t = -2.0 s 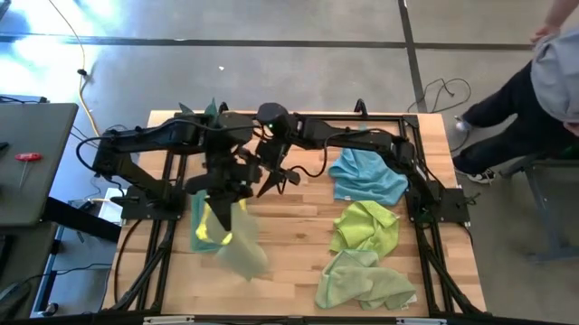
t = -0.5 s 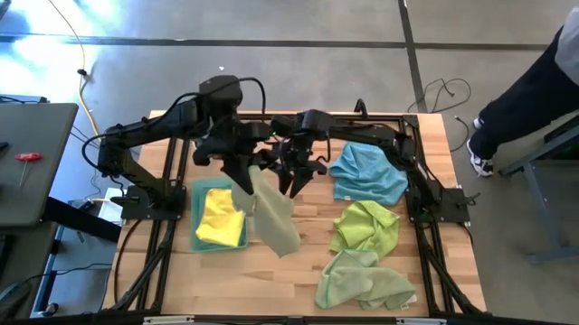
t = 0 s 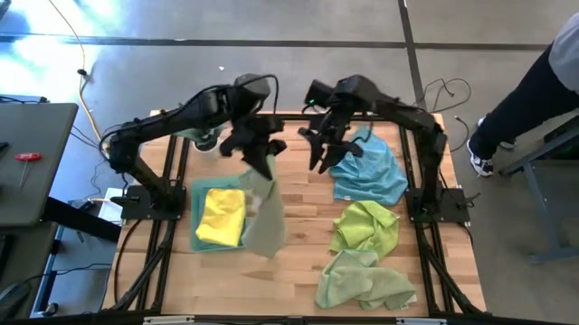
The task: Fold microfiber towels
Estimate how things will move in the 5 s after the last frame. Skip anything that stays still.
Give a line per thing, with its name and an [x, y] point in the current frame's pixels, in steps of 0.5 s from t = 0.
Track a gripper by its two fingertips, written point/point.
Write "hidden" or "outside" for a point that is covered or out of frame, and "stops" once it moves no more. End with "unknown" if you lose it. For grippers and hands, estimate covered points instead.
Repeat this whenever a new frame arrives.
pale green microfiber towel: [262, 208] [303, 169] [297, 170] [296, 199] [290, 205] [292, 203] [293, 209] [287, 217] [278, 221] [270, 208] [283, 180]
robot's left gripper: [272, 181]/[272, 181] [291, 142]/[291, 142] [302, 151]/[302, 151] [293, 183]/[293, 183] [263, 153]/[263, 153] [288, 158]/[288, 158] [293, 172]/[293, 172] [277, 193]/[277, 193] [270, 199]/[270, 199] [269, 166]/[269, 166] [287, 141]/[287, 141]
robot's right gripper: [320, 174]/[312, 171] [346, 168]/[338, 163] [342, 164]/[336, 158] [340, 160]/[335, 154] [343, 153]/[339, 146] [327, 140]/[324, 132] [312, 161]/[306, 154] [311, 173]/[304, 168] [321, 166]/[314, 161] [341, 141]/[336, 134] [347, 140]/[342, 133]

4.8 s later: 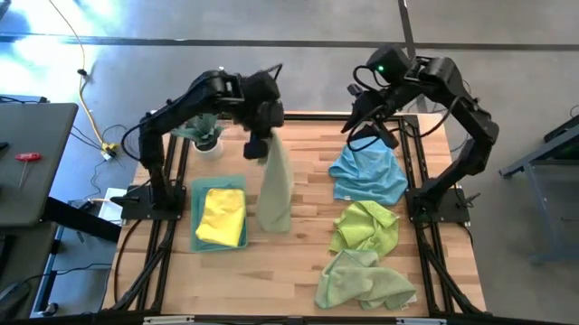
pale green microfiber towel: [275, 183] [290, 181] [285, 202] [275, 204] [276, 206] [284, 212] [293, 227] stops
robot's left gripper: [275, 139]/[275, 139] [291, 162]/[291, 162] [285, 174]/[285, 174] [272, 182]/[272, 182] [273, 187]/[273, 187] [293, 190]/[293, 190] [279, 223]/[279, 223] [281, 224]/[281, 224] [289, 220]/[289, 220] [281, 215]/[281, 216] [281, 215]/[281, 215]
robot's right gripper: [347, 141]/[342, 133] [329, 138]/[326, 130] [307, 165]/[300, 159] [302, 169]/[296, 165] [322, 161]/[320, 160] [328, 140]/[328, 140] [318, 169]/[316, 163] [300, 199]/[294, 187] [292, 217]/[285, 205] [302, 228]/[291, 219] [318, 232]/[305, 227]

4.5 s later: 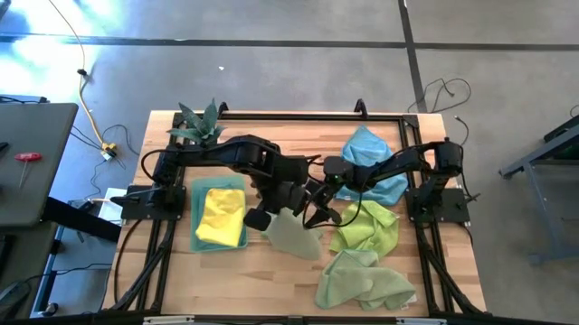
pale green microfiber towel: [292, 234] [293, 231] [294, 227] [295, 225] [295, 224] [294, 224] [296, 218] [302, 205] [308, 191] [314, 181] [320, 177]
robot's left gripper: [281, 215]/[281, 216] [281, 215]/[281, 215] [283, 201]/[283, 201] [281, 206]/[281, 206] [281, 204]/[281, 204] [282, 202]/[282, 202] [282, 202]/[282, 202] [283, 194]/[283, 194] [284, 176]/[284, 176] [285, 175]/[285, 175] [286, 184]/[286, 184]
robot's right gripper: [302, 228]/[291, 219] [318, 232]/[305, 227] [320, 235]/[308, 230] [323, 233]/[313, 229] [330, 231]/[320, 227] [329, 230]/[323, 226] [325, 218]/[324, 217] [331, 195]/[331, 195] [340, 169]/[340, 169] [342, 159]/[342, 159] [351, 152]/[351, 152]

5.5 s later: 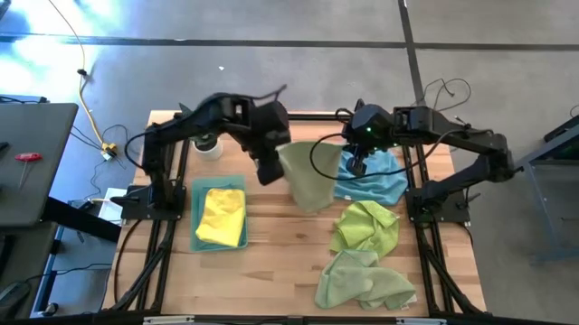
pale green microfiber towel: [309, 172] [311, 162] [307, 162] [303, 162] [299, 162] [297, 136] [293, 128] [292, 131] [290, 132] [291, 153] [290, 179]
robot's left gripper: [279, 167]/[279, 167] [277, 163]/[277, 163] [267, 136]/[267, 136] [268, 151]/[268, 151] [265, 132]/[265, 132] [254, 101]/[254, 101] [252, 98]/[252, 98] [256, 106]/[256, 106] [257, 111]/[257, 111] [256, 178]/[256, 178] [259, 219]/[259, 219]
robot's right gripper: [342, 148]/[342, 148] [344, 136]/[344, 136] [335, 117]/[335, 117] [337, 139]/[337, 139] [336, 142]/[336, 142] [339, 112]/[339, 112] [337, 103]/[337, 103] [336, 104]/[336, 104] [335, 105]/[335, 105] [336, 169]/[336, 169] [334, 209]/[334, 209]

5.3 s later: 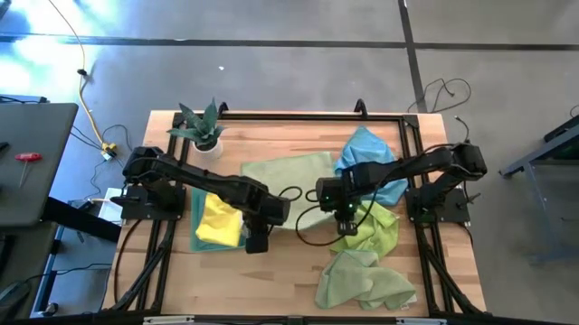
pale green microfiber towel: [289, 190] [290, 190] [291, 189] [291, 187] [290, 185] [290, 184] [290, 184] [291, 182] [295, 180] stops
robot's left gripper: [263, 235]/[263, 235] [262, 215]/[262, 215] [261, 190]/[261, 190] [259, 183]/[259, 183] [259, 177]/[259, 177] [254, 171]/[256, 176] [251, 166]/[254, 178] [259, 175]/[261, 188] [264, 186]/[266, 199] [273, 180]/[276, 192] [268, 186]/[271, 198]
robot's right gripper: [337, 221]/[337, 221] [334, 200]/[334, 200] [324, 178]/[324, 178] [321, 167]/[321, 167] [320, 168]/[320, 167] [324, 162]/[324, 153] [320, 170]/[322, 161] [318, 176]/[319, 167] [332, 179]/[333, 171] [335, 172]/[336, 163] [339, 180]/[346, 177]

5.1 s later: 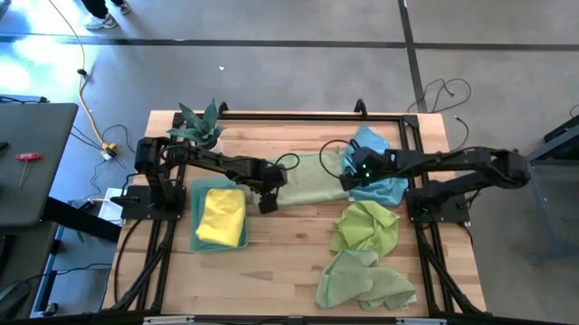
robot's right gripper: [340, 183]/[348, 180] [347, 194]/[357, 195] [337, 194]/[346, 196] [335, 198]/[344, 200] [334, 199]/[343, 202] [338, 194]/[346, 197] [338, 192]/[347, 196] [337, 189]/[346, 193] [337, 193]/[345, 197] [335, 190]/[342, 193] [331, 198]/[331, 198]

